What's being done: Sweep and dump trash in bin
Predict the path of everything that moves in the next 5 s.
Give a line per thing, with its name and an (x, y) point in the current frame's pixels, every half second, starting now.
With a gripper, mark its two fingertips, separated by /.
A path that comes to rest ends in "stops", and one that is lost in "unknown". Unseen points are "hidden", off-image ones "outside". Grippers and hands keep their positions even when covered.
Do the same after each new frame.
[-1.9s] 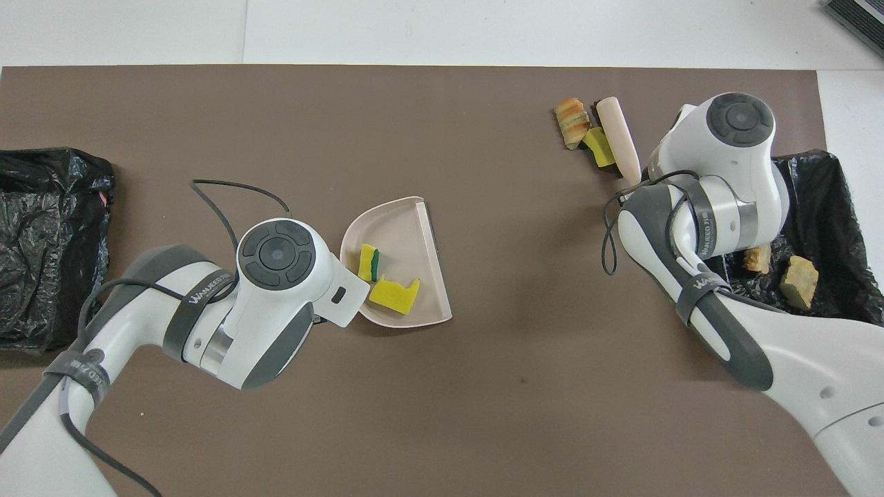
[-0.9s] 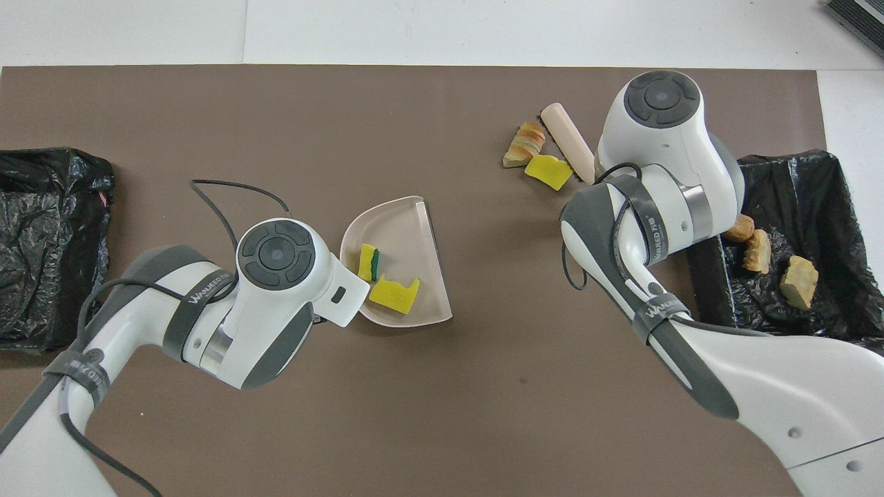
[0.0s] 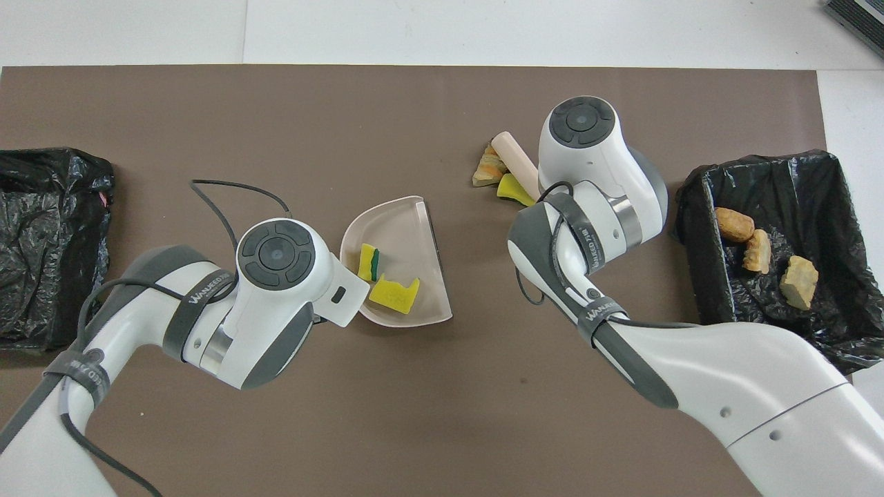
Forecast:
beige hand brush: (546, 202) (468, 266) (432, 310) (455, 291) (526, 244) (505, 251) (458, 280) (427, 302) (451, 290) (486, 270) (437, 304)
striped croissant piece: (490, 164) (452, 196) (445, 214) (457, 209) (455, 210) (446, 216) (435, 225) (424, 237) (422, 242) (421, 245) (388, 272)
yellow-green sponge wedge: (515, 189) (439, 249) (399, 286) (407, 278) (406, 275) (402, 271) (399, 271) (392, 271) (393, 271) (397, 270) (385, 261)
small yellow-green sponge piece: (369, 262) (369, 262) (366, 252) (365, 250) (362, 247) (357, 246) stops
notched yellow sponge piece: (395, 295) (395, 295) (376, 291) (377, 289) (374, 287) (373, 286) (373, 286) (372, 286) (372, 286) (371, 286) (359, 279)
robot's right gripper: (566, 217)/(555, 225) (489, 286)/(477, 292) (453, 339)/(439, 344) (465, 329)/(450, 331) (539, 272)/(525, 275) (529, 270)/(516, 276) (477, 306)/(465, 312) (436, 343)/(421, 347) (480, 321)/(465, 323) (503, 298)/(489, 302) (461, 329)/(448, 336)

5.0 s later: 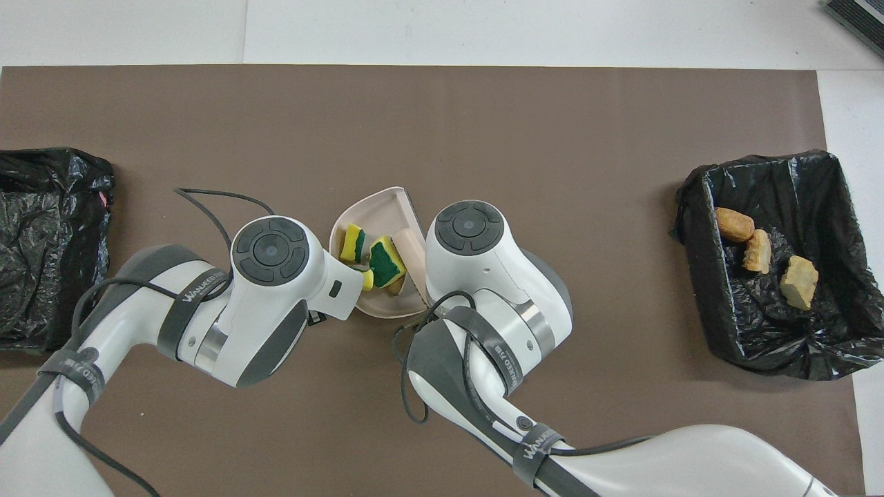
beige dustpan: (380, 257) (378, 258) (347, 252) (225, 224) (85, 212) (0, 228) hidden hidden hidden hidden hidden
beige hand brush: (437, 304) (476, 304) (494, 324) (449, 391) (406, 416) stops
striped croissant piece: (388, 272) (383, 273) (351, 266) (235, 242) (130, 231) hidden hidden hidden hidden hidden hidden
yellow-green sponge wedge: (385, 261) (390, 263) (365, 257) (258, 229) (146, 212) (8, 231) hidden (13, 263) (15, 266) (15, 266) hidden
small yellow-green sponge piece: (352, 243) (352, 243) (323, 235) (203, 206) (90, 188) hidden hidden hidden hidden hidden hidden
notched yellow sponge piece: (359, 279) (359, 278) (327, 270) (197, 241) (80, 215) hidden hidden hidden hidden hidden hidden
robot's left gripper: (311, 293)/(305, 277) (310, 293)/(305, 277) (291, 287)/(286, 270) (148, 262)/(142, 243) outside outside outside outside outside outside outside
robot's right gripper: (461, 329)/(448, 335) (505, 316)/(491, 321) (526, 360)/(510, 363) (460, 434)/(444, 436) (416, 453)/(401, 454) (421, 447)/(391, 450) (443, 417)/(386, 422) (503, 362)/(440, 372) (592, 283)/(527, 303) (697, 236)/(630, 252) (819, 217)/(747, 219)

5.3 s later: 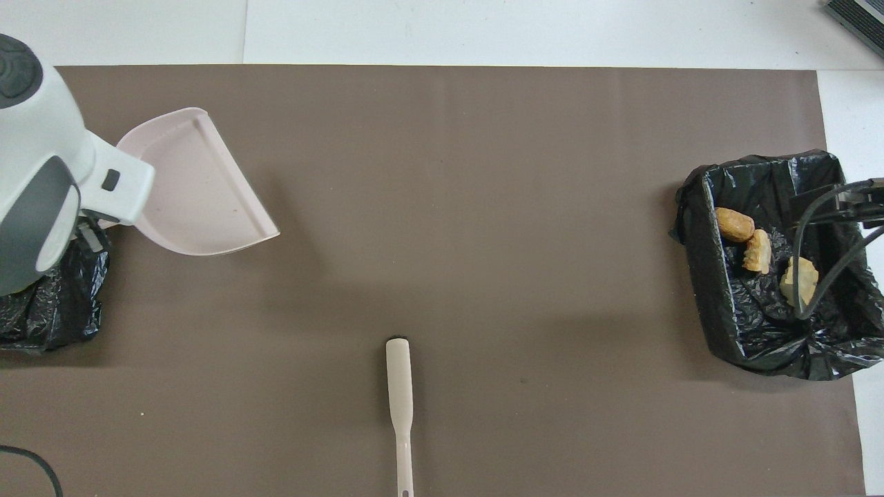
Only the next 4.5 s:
beige dustpan: (181, 189) (327, 189) (383, 190) (396, 202) stops
robot's left gripper: (91, 234)/(79, 214) (288, 250)/(270, 241) (365, 249)/(347, 245) (397, 256)/(380, 254) (402, 250)/(377, 248) (361, 236)/(301, 236) (189, 244)/(114, 240) (77, 264)/outside (68, 235)/outside (65, 233)/outside
robot's right gripper: (865, 220)/(791, 220) (875, 236)/(798, 237) stops

